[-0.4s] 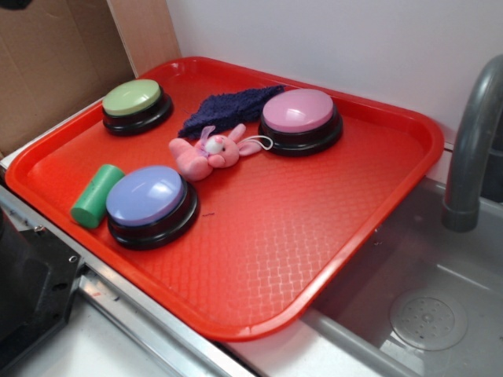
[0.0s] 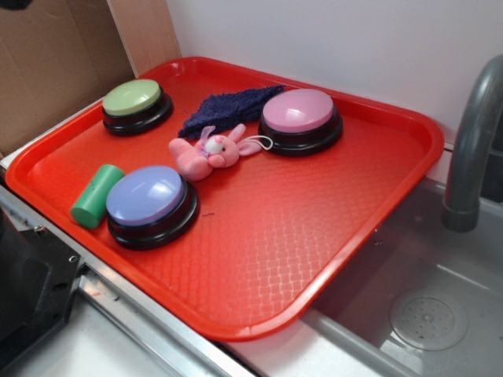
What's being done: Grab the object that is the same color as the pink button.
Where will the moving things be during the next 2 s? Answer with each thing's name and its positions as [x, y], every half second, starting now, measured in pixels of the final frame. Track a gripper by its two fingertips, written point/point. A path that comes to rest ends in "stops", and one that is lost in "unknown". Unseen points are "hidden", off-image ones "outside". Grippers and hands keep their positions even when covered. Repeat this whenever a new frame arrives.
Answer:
robot's right gripper: outside/[24, 13] [62, 40]/[98, 57] [156, 97]/[186, 122] [185, 144]/[222, 174] [192, 161]/[221, 182]

